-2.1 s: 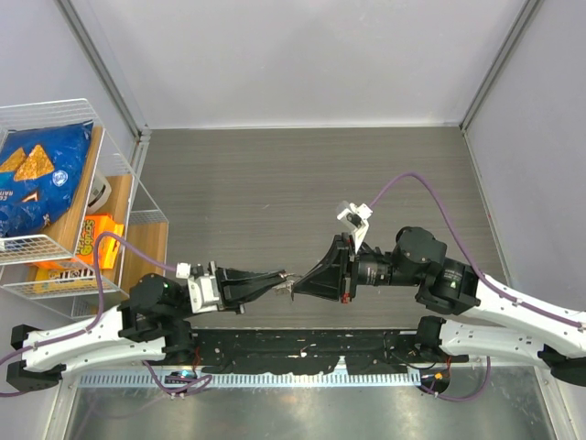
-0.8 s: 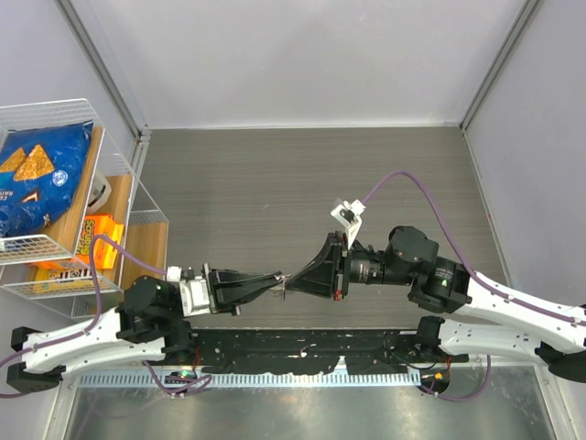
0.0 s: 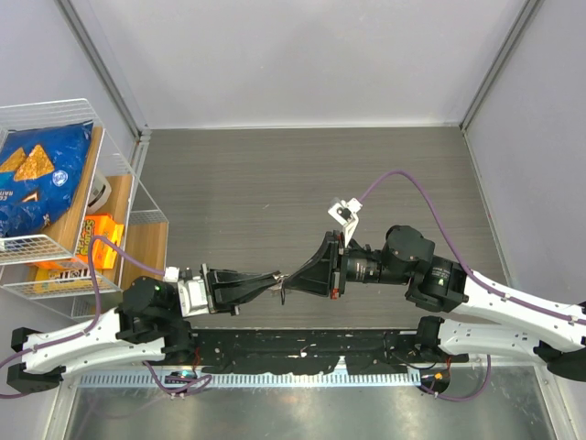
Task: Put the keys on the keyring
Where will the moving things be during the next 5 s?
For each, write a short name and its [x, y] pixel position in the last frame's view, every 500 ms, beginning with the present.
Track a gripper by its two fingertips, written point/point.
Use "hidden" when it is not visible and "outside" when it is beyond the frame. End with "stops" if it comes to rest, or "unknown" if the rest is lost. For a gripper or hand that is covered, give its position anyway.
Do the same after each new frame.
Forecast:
large metal keyring with clips: [277, 283] [277, 283] [278, 284] [279, 287] [278, 291] [277, 294] [277, 297] [277, 300] stops
key with black tag: [283, 293] [280, 294] [278, 295] [282, 297] [281, 300] [280, 304] [282, 309] stops
robot's left gripper: [281, 278]/[281, 278] [282, 277]/[282, 277] [285, 279]/[285, 279] [283, 281]/[283, 281] [281, 286]/[281, 286] [281, 289]/[281, 289] [280, 293]/[280, 293] [281, 297]/[281, 297] stops
robot's right gripper: [284, 281]/[284, 280] [284, 284]/[284, 283] [281, 285]/[281, 284] [284, 288]/[284, 287] [283, 293]/[283, 292] [280, 298]/[280, 297] [281, 300]/[281, 300] stops

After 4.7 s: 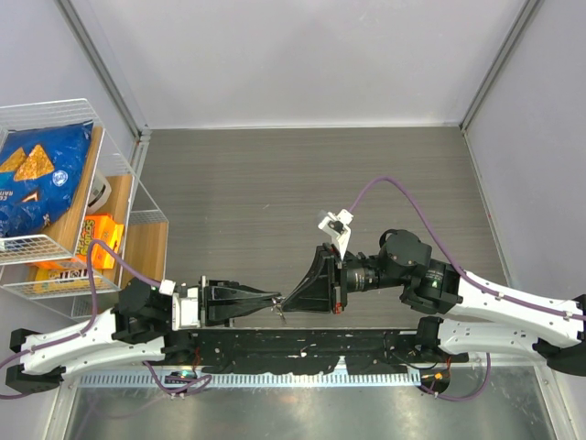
large metal keyring with clips: [277, 303] [277, 305] [277, 305] [279, 304] [282, 300] [286, 299] [291, 289] [293, 279] [289, 273] [279, 274] [270, 278]
key with black tag: [281, 312] [283, 313] [283, 313] [284, 309] [285, 307] [298, 303] [299, 289] [304, 285] stops
robot's left gripper: [280, 300]/[280, 300] [280, 303]/[280, 303] [281, 304]/[281, 304] [285, 298]/[285, 298] [286, 296]/[286, 296] [295, 288]/[295, 293] [296, 277]/[297, 280] [298, 271]/[298, 271] [293, 265]/[293, 265] [280, 260]/[280, 260] [271, 265]/[271, 265]
robot's right gripper: [282, 304]/[282, 303] [281, 304]/[281, 303] [281, 304]/[281, 303] [284, 303]/[284, 302] [288, 299]/[288, 298] [290, 295]/[290, 294] [298, 287]/[298, 286] [303, 285]/[303, 284] [316, 278]/[323, 273] [319, 271]/[338, 267] [310, 273]/[328, 270]

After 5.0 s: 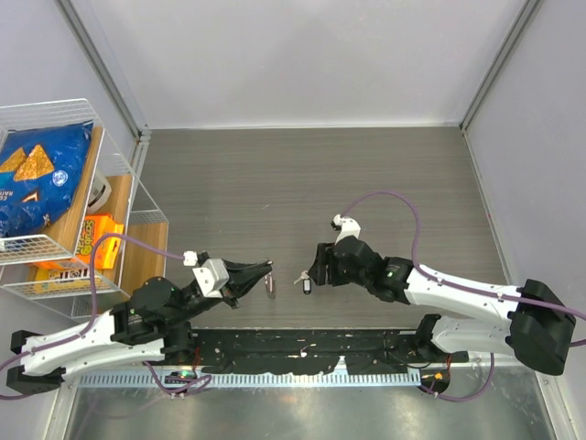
large metal keyring with clips: [270, 278] [268, 280] [264, 280] [263, 279] [261, 279] [258, 280] [260, 282] [268, 285] [272, 286] stops
key with black tag: [305, 282] [305, 282] [305, 282] [305, 282] [305, 282] [306, 282] [309, 282] [318, 282] [323, 291] [319, 266] [321, 277]
robot's right gripper: [310, 273]/[328, 270] [306, 270]/[321, 270] [305, 278]/[318, 277] [300, 273]/[311, 273] [303, 274]/[312, 274] [306, 275]/[311, 275] [304, 274]/[305, 274] [323, 273]/[324, 273] [330, 281]/[331, 280] [332, 262]/[333, 262] [324, 266]/[325, 265]

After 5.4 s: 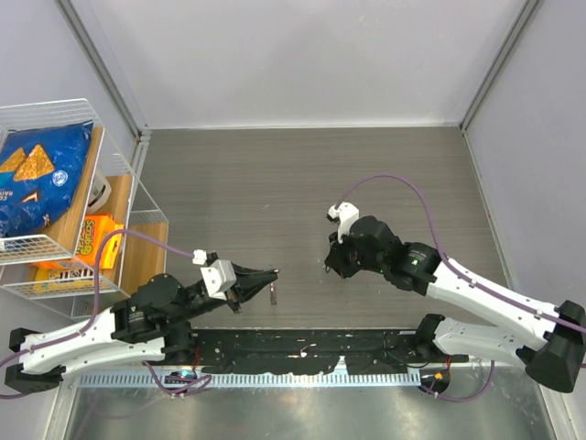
large metal keyring with clips: [273, 284] [279, 290] [284, 298] [287, 301] [287, 301] [286, 301] [284, 302] [283, 302] [282, 298] [280, 291] [280, 291]
key with black tag: [328, 267] [318, 288] [312, 299] [302, 301] [295, 300] [293, 299] [293, 298] [295, 297] [295, 296] [293, 294] [293, 290]
robot's left gripper: [278, 274]/[278, 274] [284, 280]/[284, 280] [289, 290]/[289, 290] [290, 293]/[290, 293] [289, 293]/[289, 293] [288, 294]/[288, 294] [288, 295]/[288, 295] [288, 294]/[288, 294] [287, 289]/[287, 289] [281, 286]/[281, 286] [284, 286]/[284, 286]
robot's right gripper: [327, 263]/[327, 262] [319, 279]/[319, 278] [314, 288]/[313, 287] [302, 293]/[302, 292] [295, 293]/[295, 292] [292, 291]/[292, 291] [292, 290]/[291, 289] [293, 290]/[293, 289] [297, 292]/[297, 292] [294, 287]/[294, 287] [294, 282]/[294, 281]

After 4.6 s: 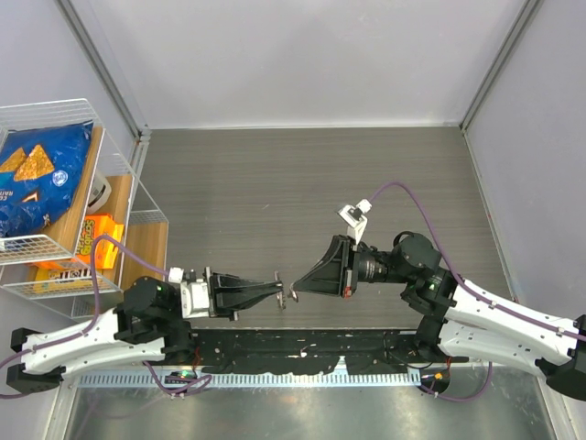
large metal keyring with clips: [279, 290] [280, 291] [279, 293] [279, 291] [278, 292] [280, 290] [282, 293] [284, 289] [287, 280] stops
robot's left gripper: [282, 286]/[282, 286] [284, 285]/[284, 285] [283, 284]/[283, 284] [283, 284]/[283, 284] [283, 285]/[283, 285] [283, 285]/[283, 285] [285, 285]/[285, 285] [285, 278]/[285, 278] [287, 270]/[287, 270] [286, 267]/[288, 275] [285, 264]/[290, 280]
robot's right gripper: [295, 286]/[294, 285] [294, 281]/[294, 280] [289, 283]/[289, 283] [287, 284]/[287, 284] [286, 282]/[286, 282] [286, 282]/[286, 282] [287, 282]/[287, 282] [285, 277]/[285, 276] [285, 269]/[286, 269] [285, 272]/[285, 271] [290, 269]/[291, 268]

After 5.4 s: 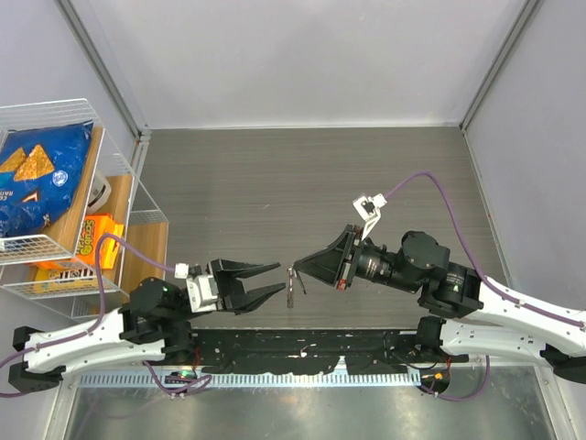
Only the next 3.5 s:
large metal keyring with clips: [290, 286] [299, 277] [323, 262] hidden hidden [328, 252] stops
key with black tag: [300, 280] [306, 274] [331, 260] hidden hidden hidden [304, 262] [304, 262]
robot's left gripper: [280, 266]/[285, 283] [277, 264]/[283, 280] [276, 264]/[282, 280] [275, 262]/[282, 278] [271, 263]/[278, 278] [272, 263]/[278, 279] [271, 262]/[280, 280] [257, 242]/[278, 277]
robot's right gripper: [295, 264]/[295, 264] [303, 259]/[304, 259] [333, 245]/[334, 245] [331, 242]/[332, 242] [311, 247]/[312, 247] [299, 263]/[316, 256] [313, 247]/[344, 237] [337, 209]/[374, 199]

